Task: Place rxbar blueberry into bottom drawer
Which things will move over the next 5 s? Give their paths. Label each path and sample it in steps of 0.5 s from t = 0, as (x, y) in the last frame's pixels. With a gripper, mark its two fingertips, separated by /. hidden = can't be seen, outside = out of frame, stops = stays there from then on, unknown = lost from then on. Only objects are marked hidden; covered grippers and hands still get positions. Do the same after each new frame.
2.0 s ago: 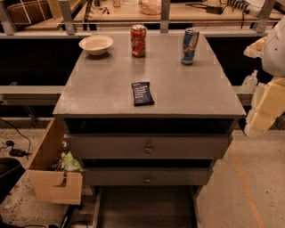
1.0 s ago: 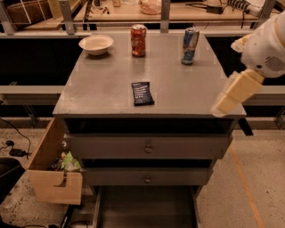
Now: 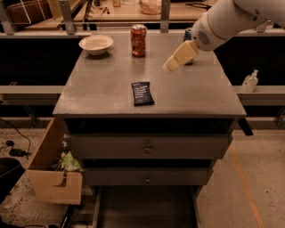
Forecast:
robot gripper with cream fingers: (166, 70)/(199, 28) (163, 73)/(196, 34) (160, 71)/(195, 34) (150, 77)/(190, 47) (139, 83)/(186, 59) (132, 88)/(183, 69) (132, 91)/(183, 74) (132, 98)/(182, 82) (128, 105)/(178, 90) (130, 105)/(171, 91) (136, 102)/(155, 94)

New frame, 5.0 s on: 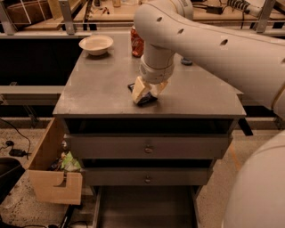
dark blue rxbar blueberry: (142, 93) (144, 93) (149, 90) (158, 88) (175, 98) (191, 120) (201, 155) (194, 183) (187, 195) (183, 208) (183, 219)
robot gripper with cream fingers: (136, 102)/(155, 94) (138, 101)/(157, 94) (143, 99)/(161, 91) (154, 96)/(169, 87) (174, 108)/(185, 97) (193, 133)/(200, 119) (205, 169)/(210, 154) (197, 196)/(202, 182) (191, 208)/(195, 195) (186, 216)/(191, 204) outside

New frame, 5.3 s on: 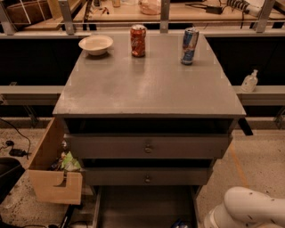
dark blue rxbar blueberry: (183, 226) hidden hidden hidden (167, 226) (163, 218) (159, 210) (158, 208) (156, 207) (160, 207) (165, 216)
robot gripper with cream fingers: outside outside outside outside (170, 226)/(174, 226) (165, 226)/(170, 217) (162, 220)/(166, 209) (159, 218)/(165, 207) (157, 216)/(163, 205) (158, 216)/(167, 201) (153, 224)/(173, 196)

